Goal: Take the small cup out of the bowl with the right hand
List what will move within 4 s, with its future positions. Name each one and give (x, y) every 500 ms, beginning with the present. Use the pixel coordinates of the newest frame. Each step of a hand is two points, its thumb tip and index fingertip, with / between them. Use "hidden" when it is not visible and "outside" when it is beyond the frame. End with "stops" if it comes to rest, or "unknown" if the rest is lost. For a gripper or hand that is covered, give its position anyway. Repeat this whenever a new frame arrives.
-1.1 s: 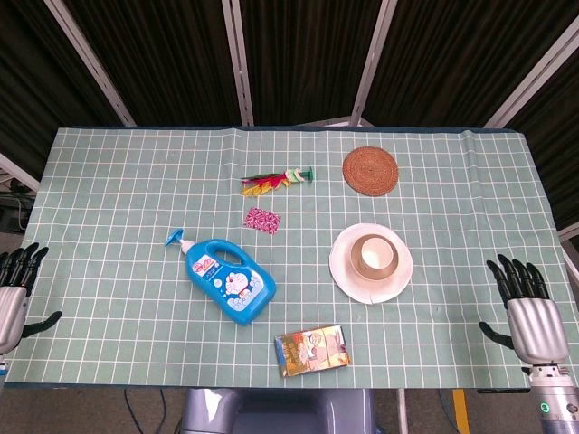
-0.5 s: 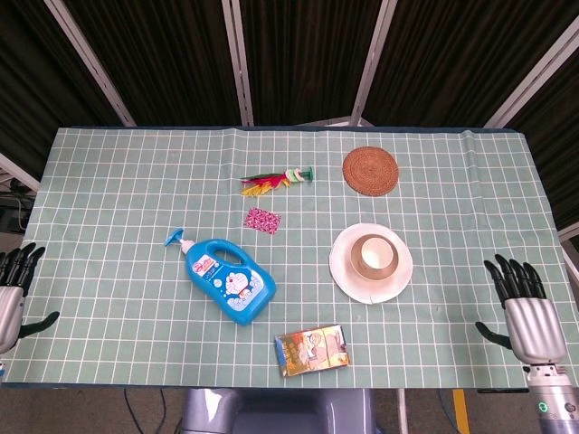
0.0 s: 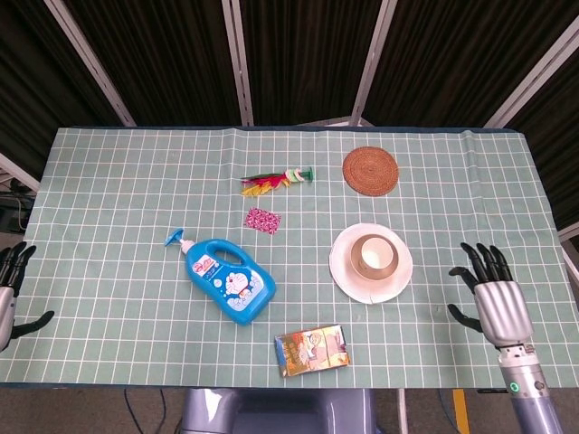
small white cup: (376, 254) (376, 254) (376, 254) (376, 254) (374, 253) (381, 250) (452, 238) (463, 254) (466, 257)
right hand: (450, 307)/(451, 273) (399, 285)/(400, 267) (382, 279)/(382, 264) (376, 275)/(377, 262) (377, 268)/(376, 262) (386, 261)/(385, 254) (455, 250)/(454, 243) (466, 264)/(466, 258) (464, 278)/(467, 253)

